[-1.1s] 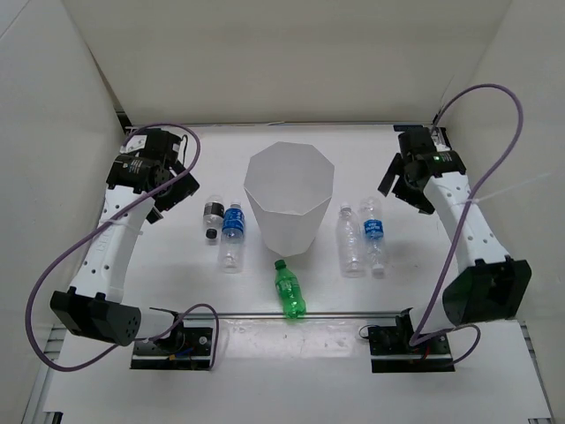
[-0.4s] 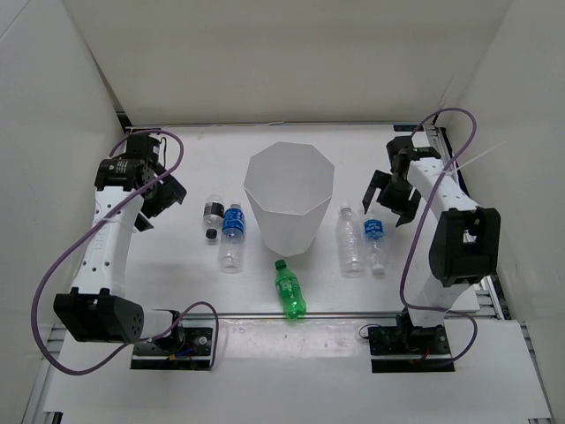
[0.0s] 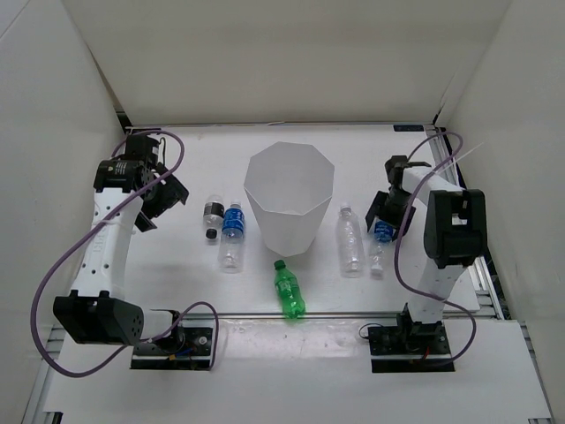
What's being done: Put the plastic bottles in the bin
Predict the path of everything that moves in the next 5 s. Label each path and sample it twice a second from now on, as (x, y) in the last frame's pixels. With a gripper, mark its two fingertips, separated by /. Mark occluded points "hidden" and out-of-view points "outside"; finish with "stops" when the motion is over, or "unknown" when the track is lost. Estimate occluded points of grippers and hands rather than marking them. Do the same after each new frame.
clear bottle with blue label: (381, 239) (356, 216) (301, 183) (289, 206) (295, 206) stops
small bottle with black label: (213, 218) (213, 218) (213, 218) (210, 217) (204, 212) (188, 161) (202, 116) hidden hidden hidden hidden
clear unlabelled bottle: (350, 240) (341, 239) (333, 236) (332, 236) (332, 236) (332, 236) (332, 236) (332, 236) (336, 237) (348, 220) (349, 152)
clear bottle with blue label: (232, 237) (232, 237) (232, 237) (233, 236) (233, 235) (225, 233) (216, 234) (218, 234) (222, 234) (223, 234) (224, 228)
robot's left gripper: (155, 225)/(182, 203) (160, 226)/(183, 202) (179, 222)/(203, 204) (195, 227)/(221, 216) (200, 225)/(217, 219) (189, 171)/(207, 160) (257, 149)/(276, 146) (269, 141)/(304, 142) (148, 157)/(184, 139) (170, 218)/(199, 203) (185, 228)/(213, 217)
robot's right gripper: (370, 231)/(391, 241) (385, 142)/(403, 153) (295, 130)/(330, 131) (320, 126)/(358, 127) (322, 137)/(360, 135) (328, 152)/(363, 157) (353, 178)/(379, 198) (336, 191)/(360, 210) (325, 218)/(347, 232) (356, 204)/(375, 214) (340, 101)/(364, 108)

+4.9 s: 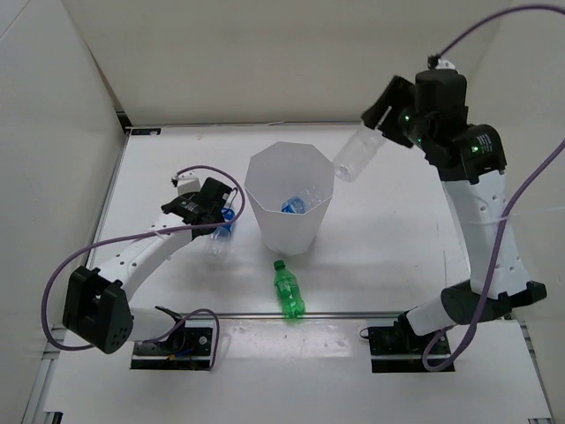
clear unlabelled bottle: (364, 148) (296, 170) (277, 189) (276, 190) (276, 191) (275, 193) stops
clear bottle with blue label: (223, 229) (227, 227) (212, 225) (186, 127) (272, 129) (280, 184) (284, 208) stops
green bottle: (289, 290) (289, 290) (289, 290) (289, 290) (289, 290) (289, 290) (289, 290) (289, 291) (295, 297) (294, 250) (299, 164)
robot's left gripper: (179, 231)/(207, 220) (194, 234)/(222, 226) (197, 239)/(219, 231) (184, 159)/(206, 143) (276, 152)/(301, 154) (214, 132)/(250, 126) (171, 187)/(206, 173) (148, 221)/(178, 202) (151, 228)/(182, 209) (157, 229)/(189, 213) (169, 229)/(202, 215)
robot's right gripper: (364, 116)/(386, 127) (297, 134)/(332, 133) (320, 133)/(358, 132) (341, 157)/(378, 163) (366, 181)/(396, 199) (337, 241)/(364, 243) (291, 292)/(314, 273) (271, 292)/(295, 275) (287, 305)/(301, 296) (291, 264)/(307, 255) (286, 155)/(323, 145)

